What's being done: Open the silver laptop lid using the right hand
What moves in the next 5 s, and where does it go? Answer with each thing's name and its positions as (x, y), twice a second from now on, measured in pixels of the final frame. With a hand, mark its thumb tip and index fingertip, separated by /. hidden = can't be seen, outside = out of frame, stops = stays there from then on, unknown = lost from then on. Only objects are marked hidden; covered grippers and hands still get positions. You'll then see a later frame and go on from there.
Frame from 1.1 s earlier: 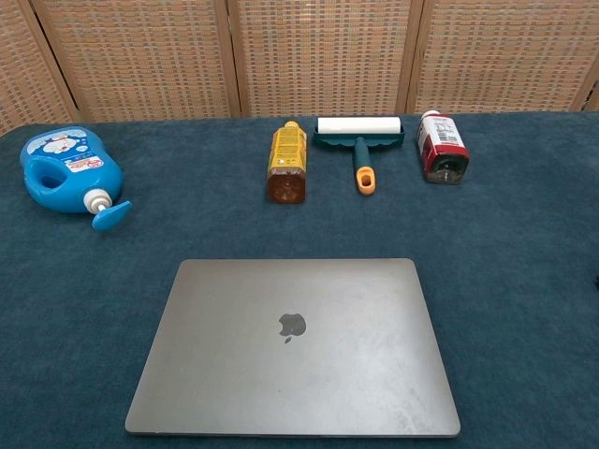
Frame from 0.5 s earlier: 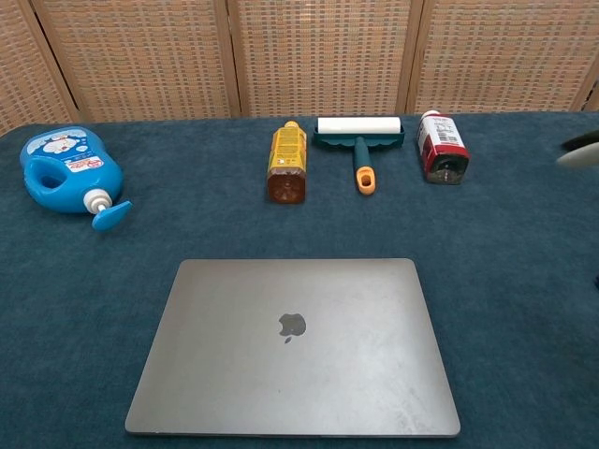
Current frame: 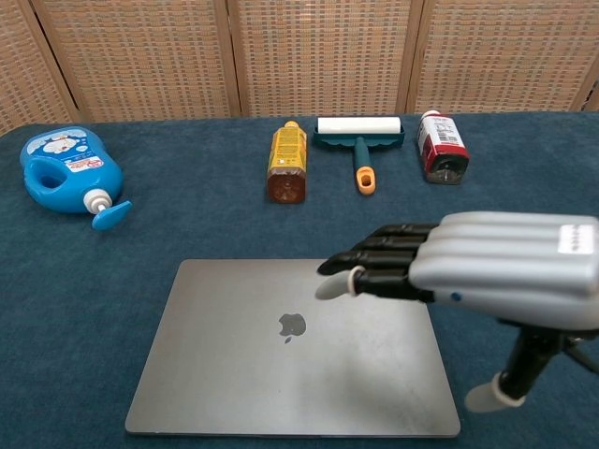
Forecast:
silver laptop: (293, 345) (293, 345) (293, 345) (291, 341) (288, 335) (288, 309) (307, 279) (308, 269) (309, 261) (309, 257) (308, 253)
left robot hand: outside outside outside outside outside outside outside outside (13, 183)/(55, 174) (55, 239)/(129, 261) (122, 271)/(183, 296)
right robot hand: (467, 402)/(316, 295) (375, 438)/(235, 348) (330, 446)/(204, 369) (307, 439)/(197, 370) (287, 423)/(197, 359) (286, 353)/(200, 296) (329, 230)/(253, 190) (331, 208)/(272, 158) (337, 196)/(292, 140) (338, 188)/(295, 131) (338, 182)/(295, 125)

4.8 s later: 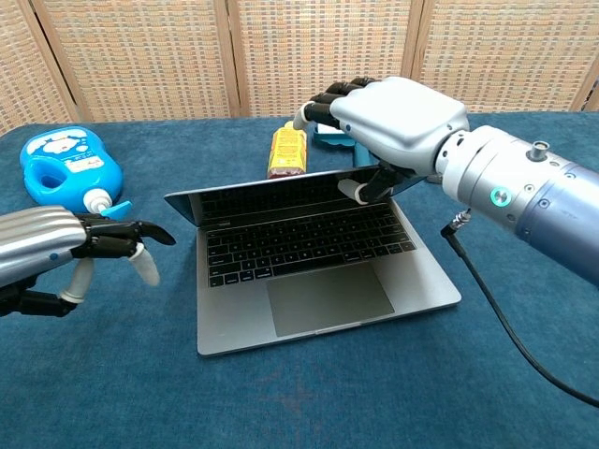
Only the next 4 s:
silver laptop: (309, 254) (308, 251) (308, 243) (304, 225) (300, 211) stops
left robot hand: (88, 258)/(154, 283) (173, 289)/(225, 314) (195, 311)/(241, 332) (197, 311)/(242, 333) (200, 311)/(244, 334) (200, 311)/(246, 334) (181, 286)/(246, 297) (67, 268)/(139, 118) outside
right robot hand: (339, 184)/(296, 127) (337, 178)/(293, 121) (342, 164)/(300, 106) (360, 119)/(327, 66) (366, 89)/(340, 39) (373, 74)/(352, 26) (396, 64)/(376, 0) (550, 77)/(557, 0) outside

